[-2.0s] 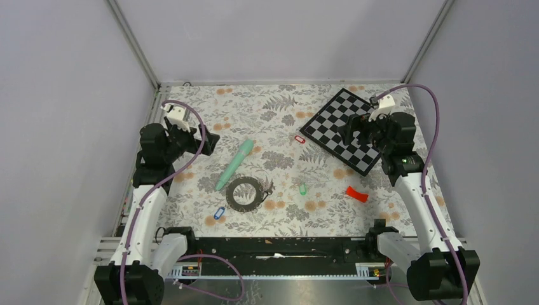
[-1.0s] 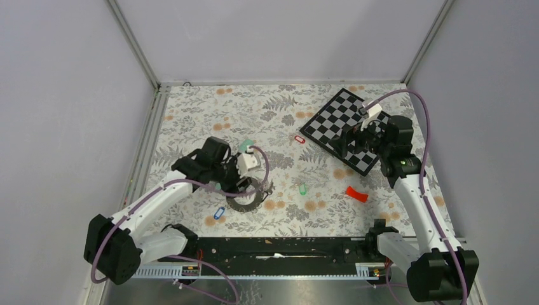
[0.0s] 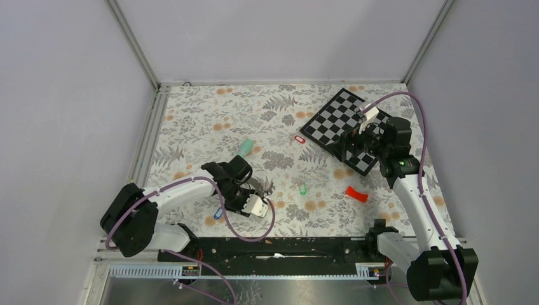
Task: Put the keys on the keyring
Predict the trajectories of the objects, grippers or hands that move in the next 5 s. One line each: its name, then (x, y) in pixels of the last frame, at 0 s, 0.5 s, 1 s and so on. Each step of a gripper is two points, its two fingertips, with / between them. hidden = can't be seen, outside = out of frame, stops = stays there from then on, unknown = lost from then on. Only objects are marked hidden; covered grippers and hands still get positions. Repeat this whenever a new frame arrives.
large metal keyring disc: (244, 194) (247, 190) (250, 187) (273, 190) (284, 186) (283, 181) (283, 178) (288, 176) (293, 175) (297, 178) (301, 181)
key with blue tag: (220, 212) (224, 209) (228, 205) (269, 204) (287, 196) (285, 191) (286, 187) (297, 185) (300, 186) (302, 190) (305, 192)
key with black tag: (266, 194) hidden hidden (275, 192) (280, 187) (277, 187) hidden hidden hidden hidden (293, 178)
robot's left gripper: (246, 206)/(242, 213) (245, 208)/(242, 214) (245, 207)/(245, 207) (271, 176)/(271, 176) (284, 162)/(284, 162) (285, 163)/(285, 163) (287, 164)/(287, 164) (286, 162)/(286, 166) (288, 156)/(287, 165) (292, 163)/(291, 167) (292, 163)/(292, 165)
robot's right gripper: (327, 145)/(343, 133) (327, 146)/(343, 133) (327, 146)/(343, 133) (312, 149)/(324, 134) (296, 166)/(299, 150) (289, 165)/(290, 155) (287, 166)/(287, 160) (289, 163)/(289, 163) (292, 163)/(292, 163) stops

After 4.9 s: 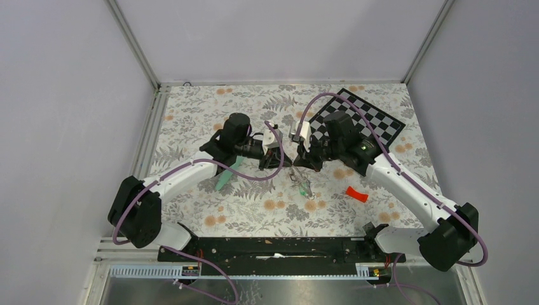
large metal keyring disc: (302, 181) (294, 179) (292, 186) (287, 185) (293, 184) (288, 184) (290, 181) (293, 182) (291, 183) (288, 184) (285, 183)
key with blue tag: (306, 193) (302, 188) (296, 196) (292, 196) (293, 195) (290, 195) (297, 191) (295, 191) (291, 192) (287, 193) (285, 194)
key with black tag: (293, 178) hidden hidden hidden hidden hidden (284, 172) hidden (290, 178) stops
robot's left gripper: (292, 162)/(292, 165) (292, 165)/(292, 165) (285, 173)/(285, 173) (287, 168)/(287, 168) (288, 168)/(288, 168) (289, 168)/(289, 168) (291, 156)/(291, 166) (294, 163)/(293, 169) stops
robot's right gripper: (294, 164)/(294, 164) (294, 165)/(294, 163) (297, 176)/(299, 161) (293, 176)/(293, 167) (292, 174)/(292, 167) (290, 169)/(290, 167) (294, 166)/(294, 166) stops

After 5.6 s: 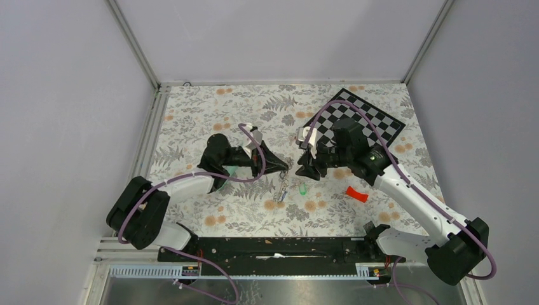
large metal keyring disc: (282, 183) (286, 185) (290, 187) (289, 186) (294, 185) (292, 186) (295, 186) (296, 187) (283, 188) (276, 191) (277, 192)
key with blue tag: (283, 195) (288, 196) (292, 196) (292, 195) (298, 194) (293, 195) (299, 196) (298, 194) (280, 200) (268, 202) (269, 203)
key with black tag: (283, 174) hidden hidden hidden (291, 175) (291, 178) (292, 177) (296, 182) (291, 181) (286, 185) (283, 185)
robot's left gripper: (288, 167)/(288, 167) (290, 169)/(290, 169) (290, 169)/(290, 169) (291, 165)/(291, 171) (294, 161)/(293, 168) (294, 169)/(294, 172) (295, 167)/(294, 172) (295, 168)/(295, 169) (284, 181)/(284, 181) (275, 182)/(275, 183) (274, 185)/(274, 185)

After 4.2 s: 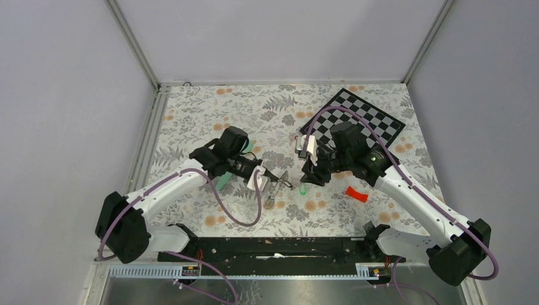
large metal keyring disc: (277, 190) (275, 192) (279, 191) (282, 188) (281, 183) (273, 175) (265, 167) (261, 164) stops
key with blue tag: (270, 201) (265, 203) (273, 204) (279, 202) (280, 195) (275, 186) (269, 176) (266, 172) stops
key with black tag: (288, 185) (285, 185) (282, 185) (285, 179) (282, 173) (272, 167) (262, 160) (256, 157) (255, 159) (261, 163) (259, 163)
robot's left gripper: (278, 181)/(278, 181) (274, 186)/(274, 186) (277, 183)/(277, 183) (283, 183)/(283, 183) (284, 167)/(284, 167) (269, 145)/(269, 145) (264, 144)/(264, 144) (261, 145)/(261, 146) stops
robot's right gripper: (301, 180)/(302, 171) (300, 183)/(301, 173) (300, 183)/(301, 174) (300, 183)/(301, 175) (302, 171)/(304, 164) (305, 173)/(312, 163) (307, 185)/(309, 175) (305, 185)/(306, 176) (305, 185)/(305, 179) stops

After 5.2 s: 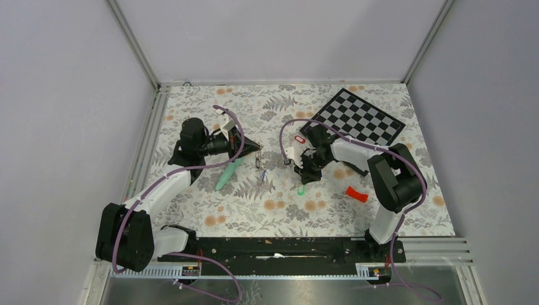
large metal keyring disc: (260, 164) (262, 164) (273, 155) (277, 161) (279, 165) (279, 169) (280, 173) stops
key with blue tag: (263, 175) (267, 173) (274, 168) (280, 172) (282, 176) (283, 179) (283, 183) stops
key with green tag: (301, 189) (299, 183) (297, 165) (290, 162) (286, 161) (285, 162) (283, 163) stops
key with black tag: (258, 163) (256, 156) (269, 149) (274, 155) (275, 160) (275, 163) (275, 167) stops
robot's left gripper: (260, 147)/(260, 147) (260, 146)/(260, 146) (270, 143)/(270, 143) (278, 147)/(278, 147) (278, 154)/(278, 154) (279, 156)/(279, 156) (279, 157)/(279, 157) (279, 157)/(279, 157) stops
robot's right gripper: (303, 183)/(303, 183) (300, 178)/(300, 178) (294, 161)/(294, 161) (288, 154)/(288, 154) (283, 156)/(283, 156) (283, 157)/(283, 157) stops

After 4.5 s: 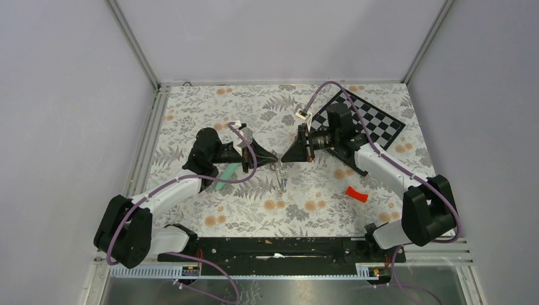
key with blue tag: (285, 183) (285, 184) (285, 185) (287, 187) (276, 198) (269, 194) (276, 192) (281, 190) (280, 189) (282, 187) (286, 186)
key with black tag: (273, 167) (273, 169) (272, 170) (266, 173) (273, 186) (280, 179) hidden hidden hidden hidden (279, 166)

